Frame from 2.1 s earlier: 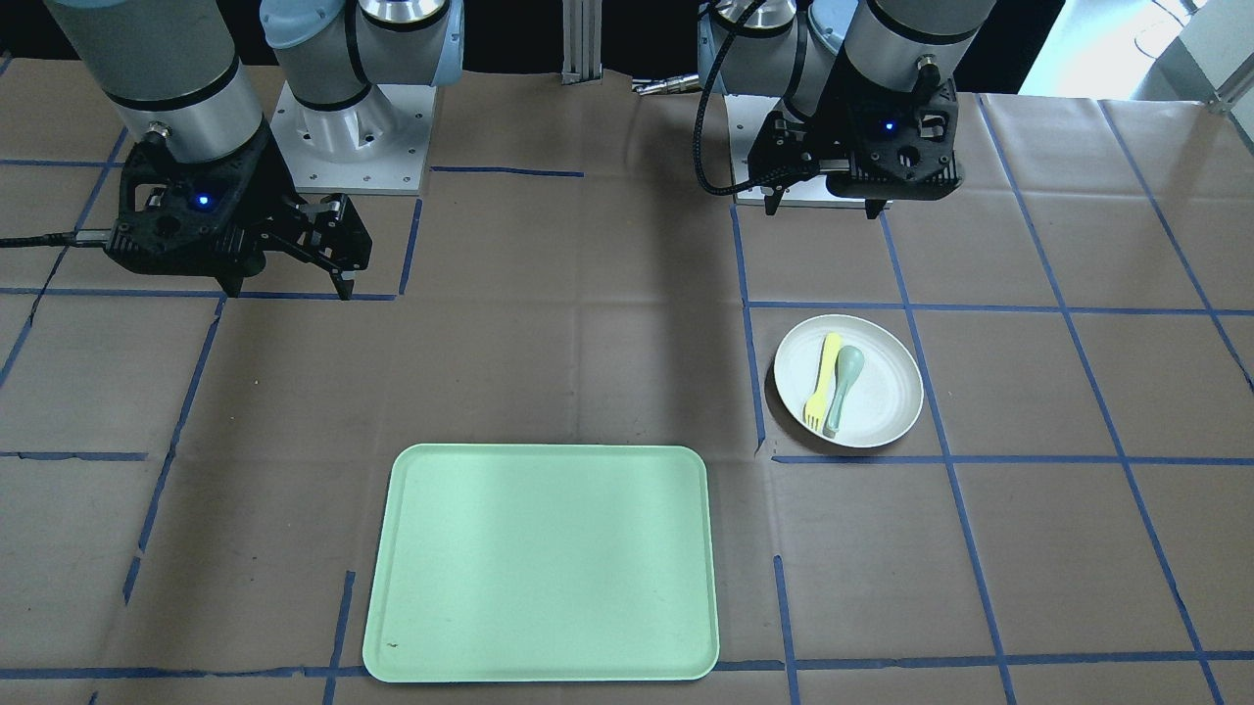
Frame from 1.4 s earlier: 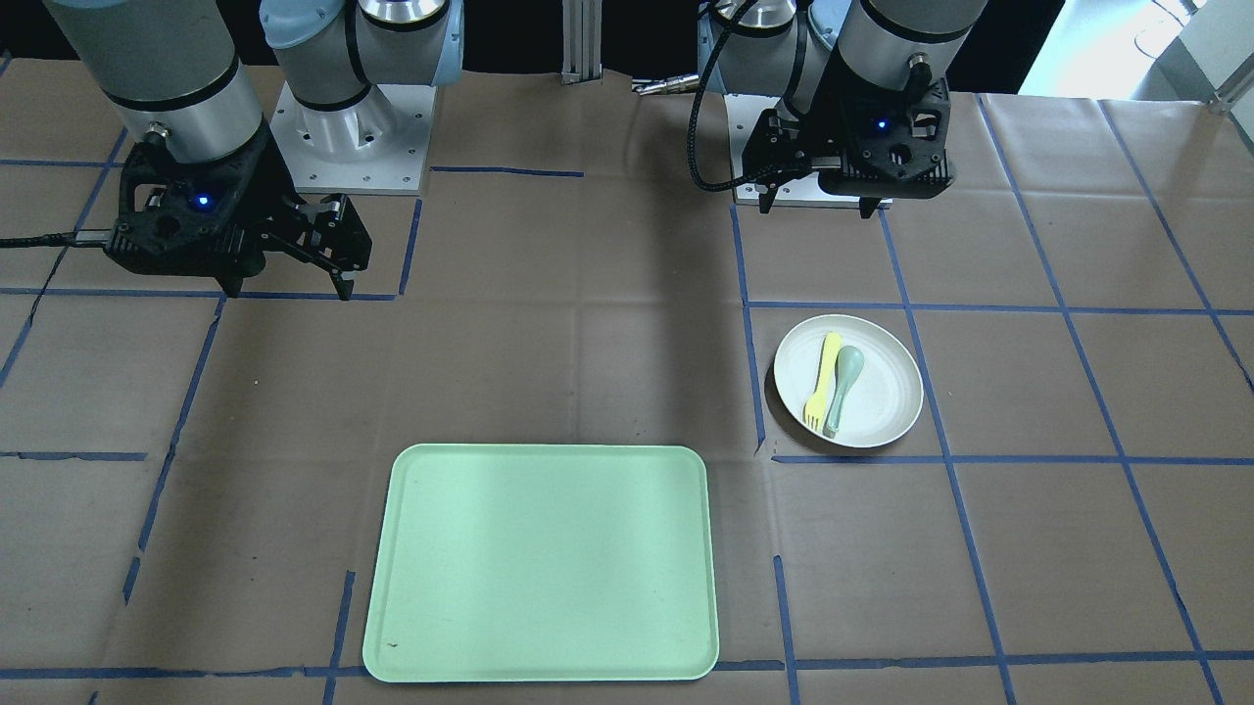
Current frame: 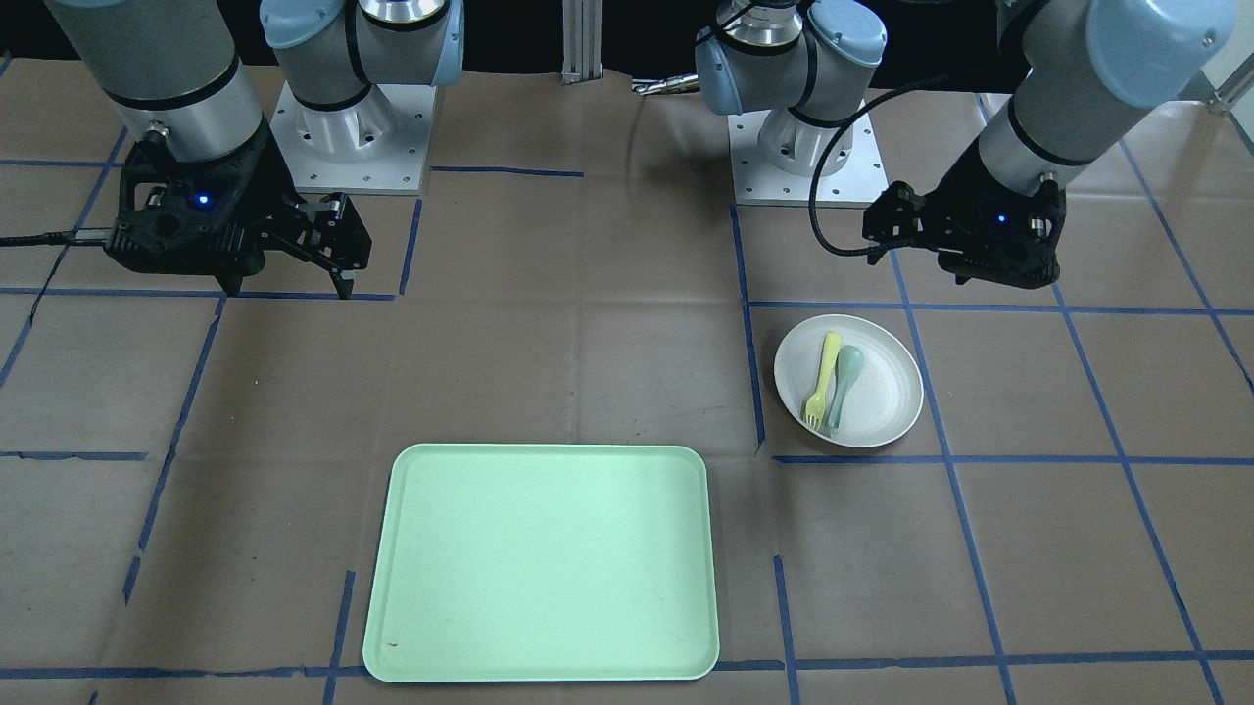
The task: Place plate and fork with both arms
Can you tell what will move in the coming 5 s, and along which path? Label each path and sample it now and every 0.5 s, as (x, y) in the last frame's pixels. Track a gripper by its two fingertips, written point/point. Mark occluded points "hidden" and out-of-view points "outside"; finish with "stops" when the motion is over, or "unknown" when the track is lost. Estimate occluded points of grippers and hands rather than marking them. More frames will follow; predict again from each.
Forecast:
white round plate: (848, 380) (848, 380) (848, 380) (848, 380) (845, 381) (840, 382) (834, 383) (780, 406) (697, 450) (607, 517) (590, 528)
yellow plastic fork: (821, 382) (821, 382) (821, 382) (821, 382) (818, 382) (812, 382) (807, 382) (751, 406) (669, 452) (580, 518) (564, 529)
grey-green plastic spoon: (843, 386) (843, 386) (843, 386) (843, 386) (839, 386) (833, 387) (827, 388) (773, 409) (693, 452) (605, 518) (589, 529)
robot's left gripper: (948, 276)/(868, 259) (968, 337)/(899, 319) (959, 390)/(900, 366) (947, 403)/(897, 378) (928, 396)/(891, 378) (908, 389)/(905, 388) (904, 390)/(902, 389) (862, 401)/(860, 401) (779, 436)/(777, 436) (681, 508)/(679, 508) (644, 531)/(641, 531)

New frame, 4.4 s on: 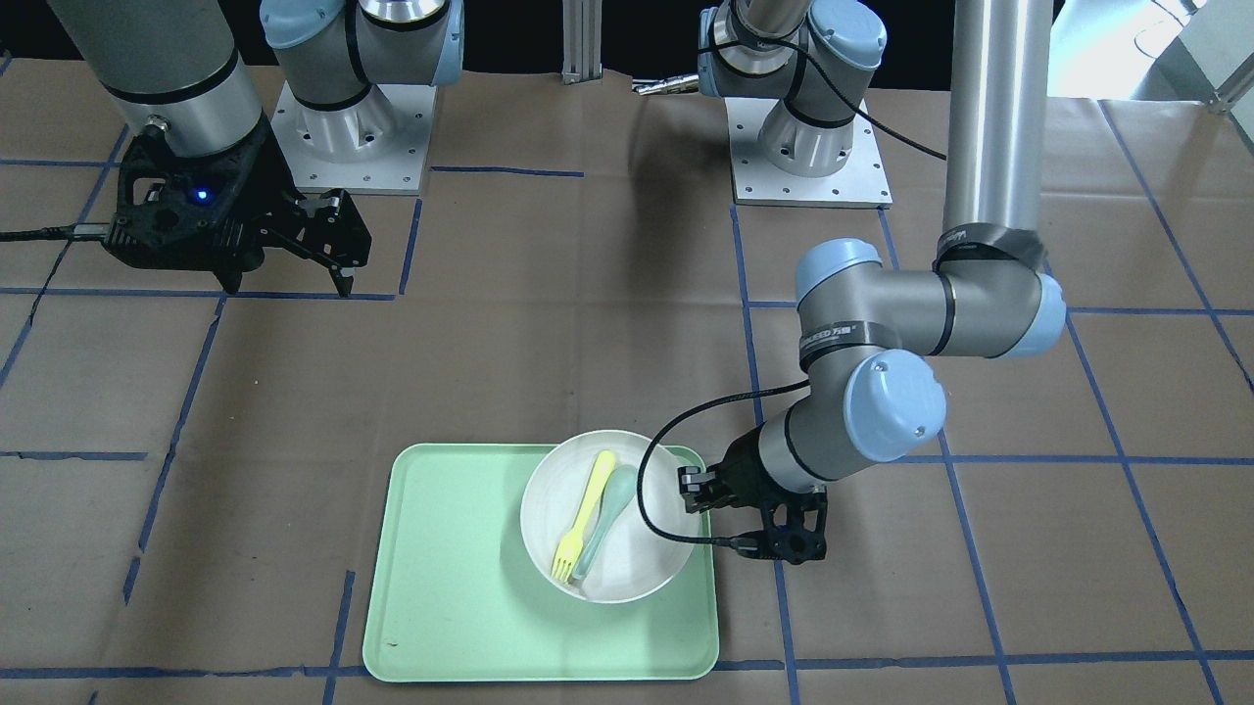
white round plate: (609, 515) (593, 526) (576, 537) (562, 546) stops
yellow plastic fork: (582, 517) (566, 527) (550, 538) (537, 546) stops
grey-green plastic spoon: (607, 517) (591, 527) (575, 538) (560, 546) stops
robot's left gripper: (694, 499)/(692, 499) (644, 531)/(642, 531) (667, 528)/(625, 527) (764, 436)/(681, 431) (865, 273)/(765, 265) (888, 163)/(784, 153) (886, 147)/(782, 131) (880, 132)/(779, 116) stops
robot's right gripper: (345, 291)/(243, 288) (345, 291)/(243, 287) (345, 291)/(243, 288) (346, 294)/(243, 291) (386, 333)/(287, 327) (483, 396)/(390, 389) (563, 463)/(477, 452) (569, 512)/(495, 502) (553, 540)/(497, 532) (546, 549)/(507, 542) (547, 550)/(508, 544)

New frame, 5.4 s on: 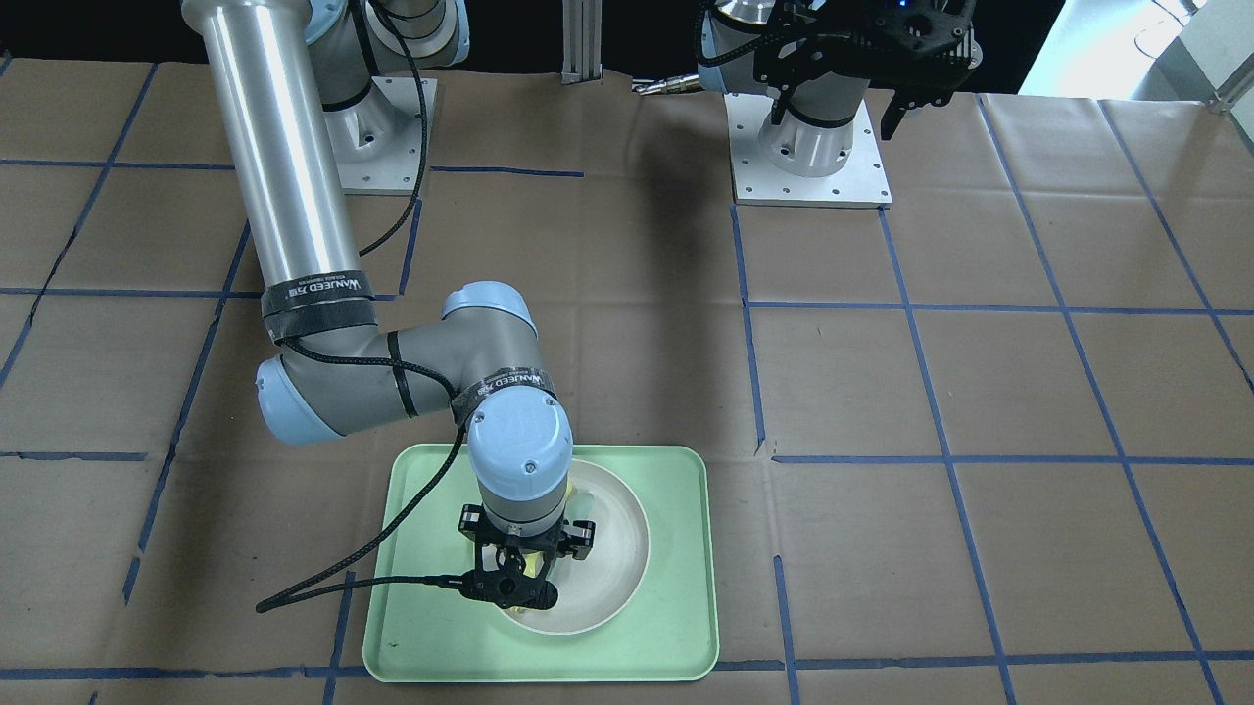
yellow plastic fork: (537, 546) (536, 546) (534, 545) (529, 540) (524, 535) (501, 533) (457, 538) (422, 548) (414, 559) (425, 570) (427, 572)
robot's right gripper: (548, 553)/(511, 547) (544, 556)/(517, 551) (537, 555)/(524, 553) (534, 555)/(528, 554) (534, 548)/(527, 547) (521, 530)/(514, 529) (454, 543)/(447, 543) (418, 561)/(411, 561) (425, 575)/(418, 575) (432, 576)/(406, 575) (434, 540)/(354, 538)

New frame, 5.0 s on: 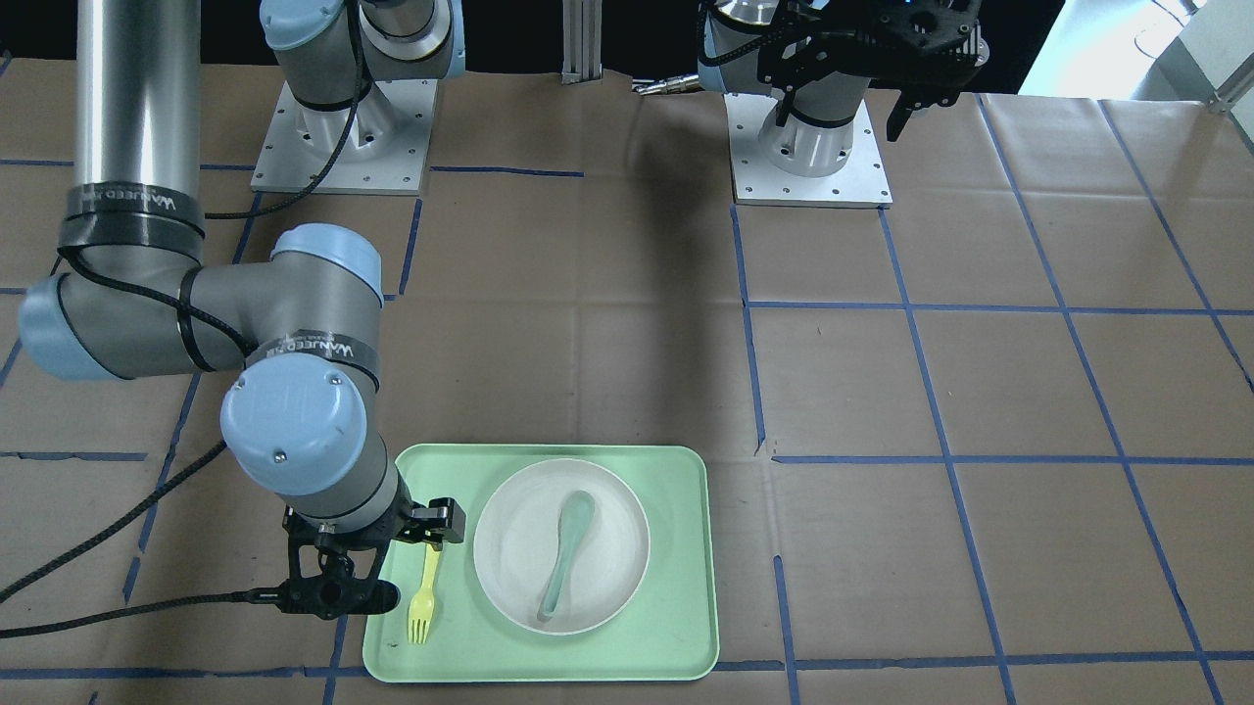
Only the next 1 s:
robot's left gripper: (882, 139)/(782, 126) (882, 150)/(782, 136) (876, 165)/(777, 152)
robot's right gripper: (434, 540)/(354, 538) (383, 449)/(285, 449) (341, 320)/(239, 317)

